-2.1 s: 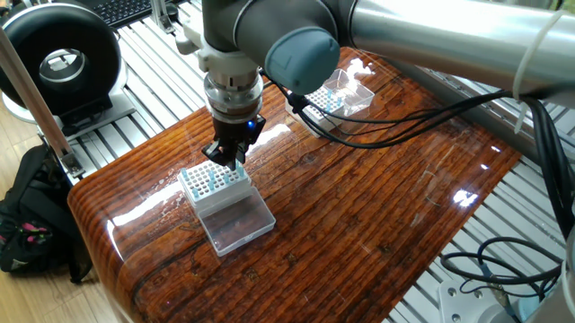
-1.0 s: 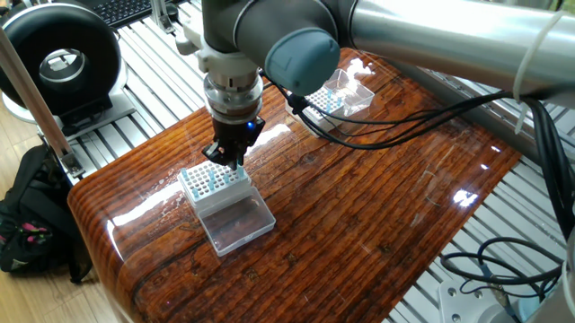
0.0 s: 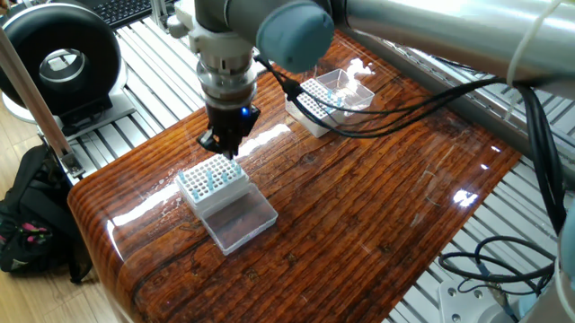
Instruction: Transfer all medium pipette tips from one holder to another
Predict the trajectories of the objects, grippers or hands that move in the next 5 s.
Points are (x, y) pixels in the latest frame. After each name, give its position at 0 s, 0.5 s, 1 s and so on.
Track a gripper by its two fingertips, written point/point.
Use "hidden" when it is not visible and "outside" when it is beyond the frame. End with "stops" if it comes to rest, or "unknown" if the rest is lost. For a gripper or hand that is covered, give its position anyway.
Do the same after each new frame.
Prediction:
blue pipette tip: (234, 164) (234, 138) (239, 122) (247, 115) (258, 106) (264, 100) (264, 100) (299, 77) stops
gripper: (228, 148)/(232, 146) (227, 134)/(230, 132) (243, 106)/(245, 104) (259, 92)/(261, 90) (260, 91)/(261, 90) (272, 82)/(273, 82) (305, 66)/(305, 65) (319, 61)/(319, 61) (320, 67)/(320, 65) (319, 72)/(320, 70) (320, 74)/(321, 72)

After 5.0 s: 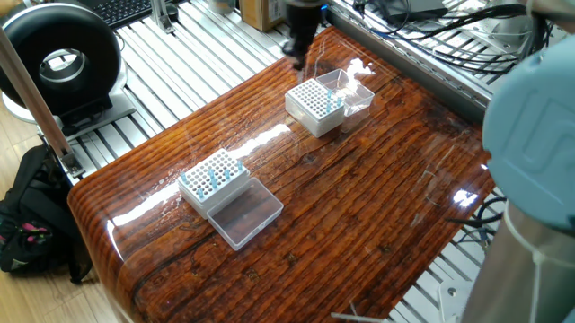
blue pipette tip: (299, 77) (303, 78) (320, 82) (319, 85) stops
gripper: (319, 72)/(320, 70) (320, 74)/(321, 72) (321, 75)/(321, 73) (319, 76)/(321, 72) (316, 81)/(321, 69) (313, 77)/(319, 66) (280, 90)/(287, 82) (257, 119)/(264, 114) (258, 127)/(264, 121) (247, 147)/(255, 138) (231, 165)/(242, 155)

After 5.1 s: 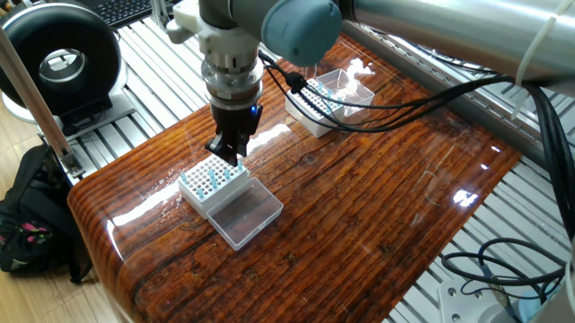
blue pipette tip: (240, 166) (240, 166) (240, 166) (240, 166) (240, 166) (240, 166) (240, 166) (240, 166) (242, 150) (246, 116) (249, 106)
gripper: (237, 166)/(247, 155) (237, 166)/(246, 156) (236, 167)/(244, 158) (236, 168)/(243, 160) (236, 168)/(241, 162) (237, 167)/(241, 163) (236, 164)/(240, 160) (234, 153)/(238, 149) (236, 131)/(239, 128) (245, 104)/(246, 104) (246, 96)/(246, 96)

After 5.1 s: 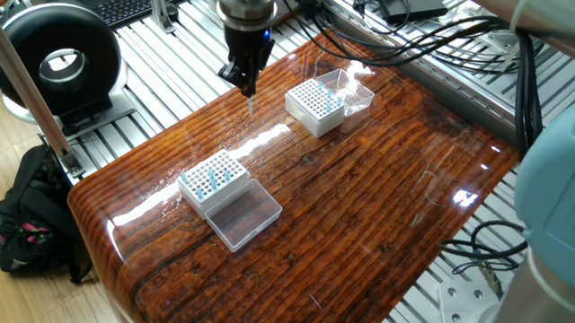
blue pipette tip: (250, 104) (261, 92) (279, 77) (292, 69) (298, 64) (308, 57) (308, 57) (308, 57) (309, 63) (311, 72) (312, 73)
gripper: (247, 95)/(247, 95) (257, 84)/(257, 84) (284, 64)/(284, 64) (303, 50)/(303, 50) (307, 51)/(307, 51) (306, 58)/(306, 58) (306, 61)/(306, 61) (308, 62)/(308, 62) (309, 63)/(309, 62) stops

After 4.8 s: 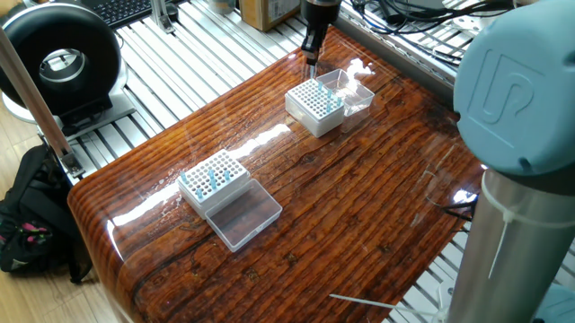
gripper: (310, 65)/(310, 64) (308, 69)/(311, 64) (308, 70)/(311, 64) (307, 70)/(310, 64) (289, 76)/(293, 71) (262, 101)/(267, 97) (257, 118)/(260, 116) (260, 126)/(265, 121) (234, 148)/(239, 142) (213, 170)/(219, 165) (218, 175)/(228, 165)

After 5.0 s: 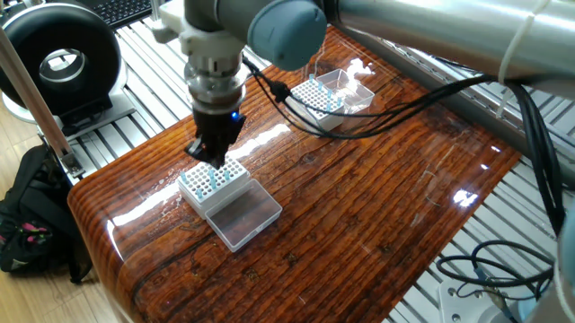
blue pipette tip: (226, 176) (226, 176) (226, 176) (226, 176) (226, 176) (226, 176) (226, 175) (226, 172) (225, 167) stops
gripper: (216, 165)/(222, 160) (215, 174)/(225, 166) (224, 174)/(234, 165) (225, 178)/(235, 169) (224, 180)/(234, 170) (222, 178)/(229, 171) (223, 177)/(228, 173) (223, 176)/(227, 172) (222, 171)/(226, 167) (220, 163)/(225, 160) (219, 156)/(224, 152)

